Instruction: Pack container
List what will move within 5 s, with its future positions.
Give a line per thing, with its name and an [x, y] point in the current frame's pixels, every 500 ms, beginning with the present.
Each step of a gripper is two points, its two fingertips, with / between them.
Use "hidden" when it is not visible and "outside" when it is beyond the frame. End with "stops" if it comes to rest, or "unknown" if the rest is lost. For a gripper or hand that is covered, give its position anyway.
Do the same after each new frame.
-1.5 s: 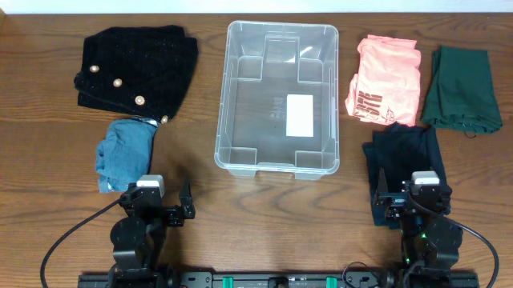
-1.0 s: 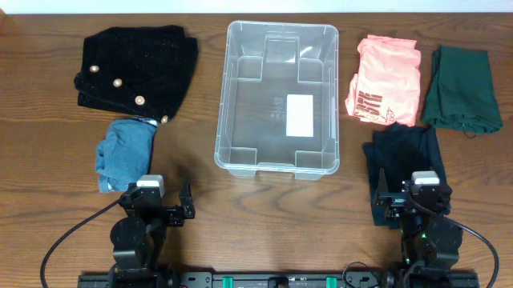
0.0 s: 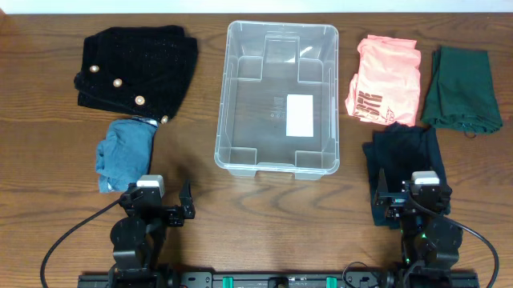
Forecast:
black buttoned garment: [136, 72] [136, 72] [136, 72] [136, 72] [136, 72] [136, 72] [136, 72] [135, 71] [133, 70] [142, 78] [157, 92]
robot's left gripper: [147, 177]/[187, 178] [149, 170]/[189, 173] [117, 126]/[164, 122] [120, 79]/[166, 78] [123, 87]/[164, 93] [147, 85]/[180, 101] [158, 92]/[188, 109] [147, 86]/[178, 101] [155, 94]/[164, 98] [147, 83]/[151, 85] [123, 52]/[128, 53]

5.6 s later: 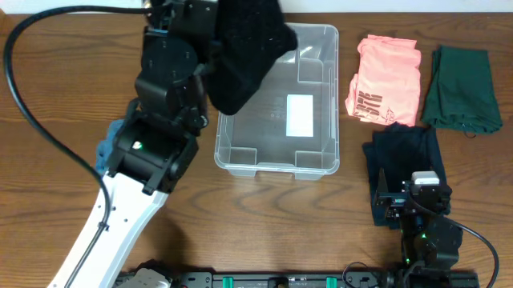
black buttoned garment: [228, 44] [271, 42] [295, 48] [299, 42] [297, 59] [309, 40] [302, 56] [295, 72] [289, 85] [277, 99] [263, 98]
clear plastic bin: [278, 99] [278, 99] [278, 99] [278, 99] [278, 99] [279, 97] [281, 86] [283, 75] [285, 69] [273, 79] [255, 96]
robot's left gripper: outside outside [265, 3]/[270, 4] outside [277, 14]/[281, 15] [271, 24]/[275, 25] [275, 43]/[279, 44] [283, 7]/[287, 8] [268, 63]/[271, 65] [247, 95]/[251, 96] [242, 92]/[245, 93]

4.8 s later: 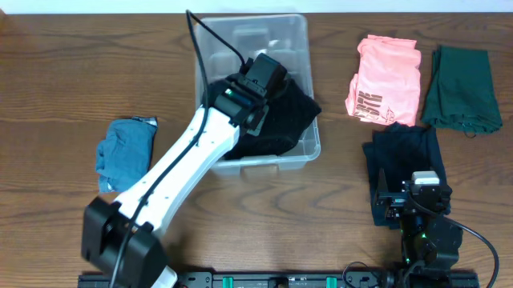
black buttoned garment: [263, 114] [264, 76] [220, 40] [231, 36] [250, 49] [258, 57] [254, 54] [251, 54] stops
robot's left gripper: [236, 107]/[239, 108] [241, 43]/[245, 44] outside outside [216, 9]/[221, 9] [230, 15]/[235, 16] [209, 2]/[214, 4] [209, 4]/[214, 5] stops
robot's right gripper: [381, 170]/[427, 169] [381, 170]/[427, 169] [381, 170]/[427, 169] [381, 170]/[427, 169] [381, 170]/[427, 169] [381, 170]/[427, 169] [381, 170]/[427, 169] [381, 170]/[427, 169] [368, 167]/[410, 162] [378, 141]/[420, 136] [365, 58]/[396, 48]

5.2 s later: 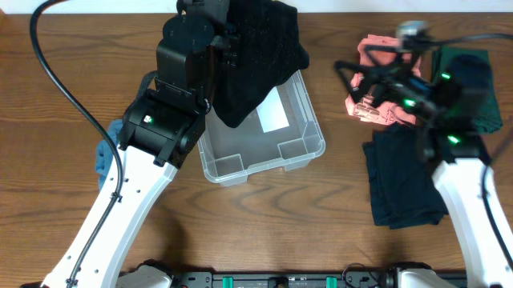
black buttoned garment: [250, 56] [245, 45] [238, 31] [232, 20] [233, 18] [248, 26] [252, 37] [252, 46] [251, 54] [248, 54] [244, 81]
robot's left gripper: [209, 7]/[214, 8] outside outside outside outside outside [216, 12]/[221, 13] [217, 35]/[222, 36] [220, 46]/[224, 47] [216, 15]/[220, 17] [226, 53]/[230, 54]
robot's right gripper: [334, 64]/[358, 50] [266, 109]/[272, 94] [240, 120]/[243, 113] [239, 121]/[240, 119] [233, 106]/[233, 106] [237, 81]/[237, 81] [269, 58]/[269, 58] [280, 45]/[280, 45] [282, 41]/[282, 41] stops

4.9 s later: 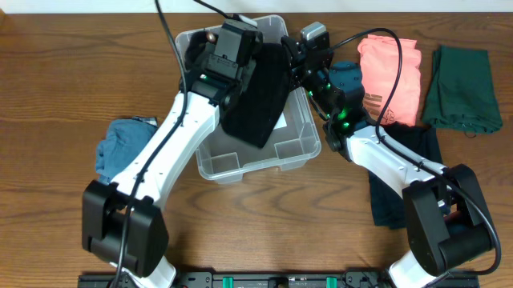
black buttoned garment: [243, 83] [247, 71] [248, 91] [248, 94] [240, 93] [242, 101] [259, 93] [247, 87] [236, 87] [238, 94] [252, 104]
clear plastic bin: [248, 98] [246, 93] [244, 89] stops
robot's left gripper: [226, 53]/[230, 54] [231, 8]/[235, 9] [221, 71]/[224, 72] [222, 74]/[225, 76] [206, 66]/[210, 67] [216, 64]/[220, 66] [238, 59]/[242, 60] [214, 45]/[219, 47] [195, 46]/[200, 47] [205, 53]/[210, 54] [196, 46]/[241, 56]
robot's right gripper: [284, 39]/[284, 39] [284, 39]/[284, 39] [285, 40]/[285, 40] [293, 36]/[293, 36] [305, 32]/[305, 32] [445, 25]/[461, 30] [421, 46]/[465, 60] [407, 82]/[450, 95] [402, 98]/[444, 111] stops

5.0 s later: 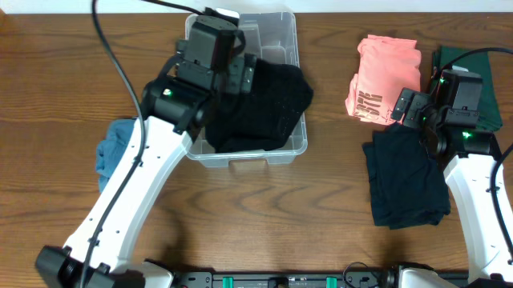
robot's left gripper: [196, 46]/[241, 56] [59, 39]/[124, 27] [58, 67]/[118, 55] [209, 46]/[244, 61] [243, 78]/[273, 91] [234, 91]/[263, 99] [216, 53]/[255, 63] [101, 92]/[147, 82] [102, 127]/[144, 119] [112, 142]/[151, 140] [112, 151]/[148, 153]

